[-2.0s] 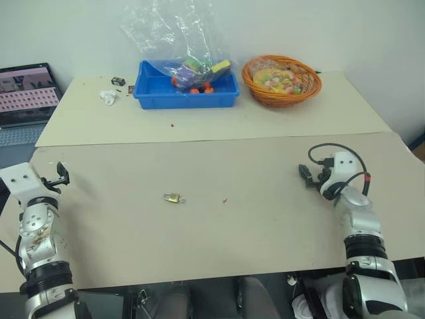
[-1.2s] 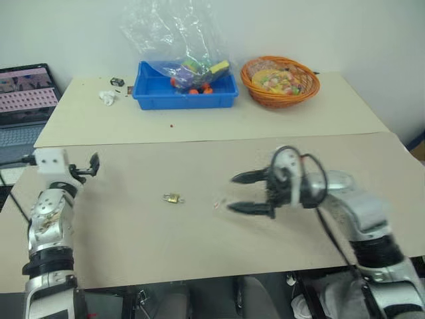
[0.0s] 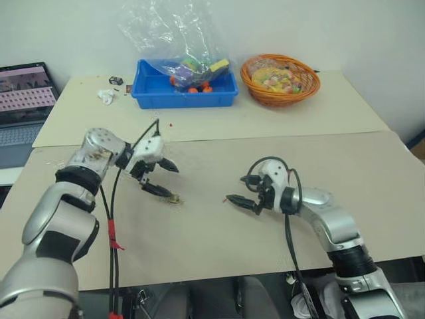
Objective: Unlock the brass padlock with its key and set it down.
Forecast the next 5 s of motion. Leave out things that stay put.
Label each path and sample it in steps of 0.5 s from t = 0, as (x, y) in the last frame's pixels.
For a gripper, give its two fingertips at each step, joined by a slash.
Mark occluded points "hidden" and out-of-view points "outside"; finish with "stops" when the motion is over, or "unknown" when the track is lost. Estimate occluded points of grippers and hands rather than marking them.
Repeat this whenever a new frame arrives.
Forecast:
brass padlock: (171, 197) (175, 197) (174, 196) (187, 185) (198, 181) (194, 173) (197, 169) (197, 173) (197, 173) (199, 175) (203, 178)
small metal key: (181, 201) (185, 199) (184, 197) (197, 186) (208, 182) (204, 171) (207, 167) (208, 173) (208, 173) (209, 174) (214, 177)
left gripper: (172, 195)/(179, 172) (174, 212)/(182, 187) (179, 201)/(181, 193) (193, 189)/(193, 181) (203, 183)/(204, 177) (200, 173)/(199, 167) (203, 169)/(202, 163) (205, 175)/(203, 167) (205, 175)/(203, 167) (205, 177)/(203, 169) (210, 181)/(209, 172)
right gripper: (226, 197)/(240, 179) (232, 195)/(248, 179) (234, 191)/(251, 174) (234, 185)/(252, 169) (226, 187)/(243, 170) (212, 188)/(227, 172) (204, 179)/(219, 163) (209, 175)/(216, 169) (212, 175)/(218, 172) (214, 181)/(221, 174) (210, 186)/(218, 176)

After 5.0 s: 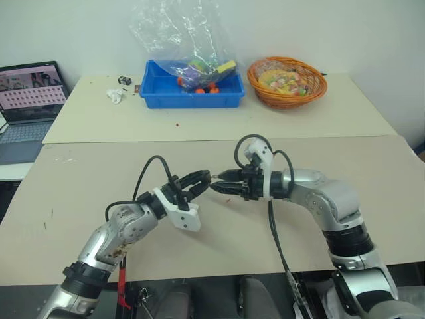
right gripper: (210, 186)/(218, 176) (210, 186)/(218, 176) (213, 181)/(216, 177) (212, 183)/(216, 179) (211, 185)/(215, 181) (215, 185)/(218, 182) (218, 185)/(221, 182) (216, 185)/(218, 182) (213, 183)/(215, 180) stops

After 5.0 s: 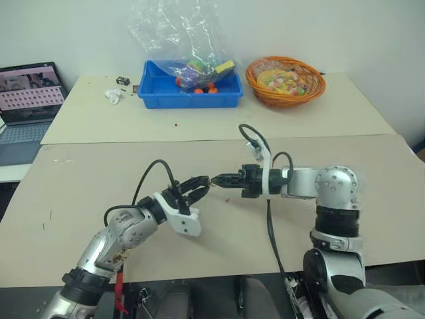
brass padlock: (203, 182) (199, 179) (199, 180) (200, 181) (200, 181) (200, 181) (197, 179) (193, 172) (192, 171) (191, 170) (190, 167)
left gripper: (209, 186)/(208, 177) (205, 183)/(203, 173) (205, 184)/(204, 175) (206, 186)/(205, 176) (206, 187)/(205, 177) (205, 187)/(205, 177) (202, 185)/(203, 173) (199, 179)/(198, 166) (200, 177)/(199, 165) (207, 181)/(201, 163) (212, 193)/(202, 161)
right gripper: (211, 181)/(212, 179) (207, 177)/(207, 175) (210, 182)/(210, 180) (212, 187)/(214, 185) (207, 186)/(209, 183) (201, 185)/(203, 182) (197, 183)/(199, 179) (193, 176)/(194, 172) (193, 173)/(194, 169) (192, 173)/(193, 169) (191, 169)/(193, 165)

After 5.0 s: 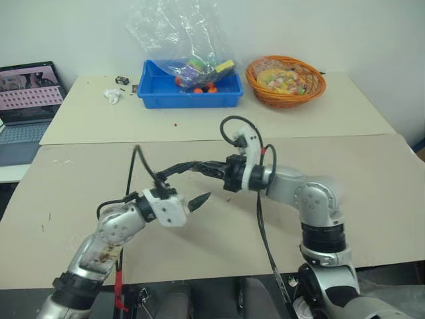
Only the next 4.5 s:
brass padlock: (190, 167) (214, 173) (214, 187) (213, 185) (215, 180) (216, 175) (223, 172) (234, 205) (232, 203) (238, 203)
left gripper: (212, 193)/(202, 161) (206, 187)/(202, 179) (209, 183)/(207, 181) (210, 181)/(208, 179) (209, 182)/(207, 180) (208, 183)/(206, 181) (203, 189)/(202, 186) (205, 194)/(203, 192) (197, 215)/(196, 213) (209, 209)/(208, 207)
right gripper: (191, 169)/(193, 165) (220, 174)/(220, 171) (220, 188)/(220, 186) (218, 185)/(218, 183) (220, 179)/(220, 177) (222, 174)/(222, 171) (228, 171)/(227, 168) (236, 202)/(235, 200) (234, 199)/(233, 197) (239, 198)/(237, 194)

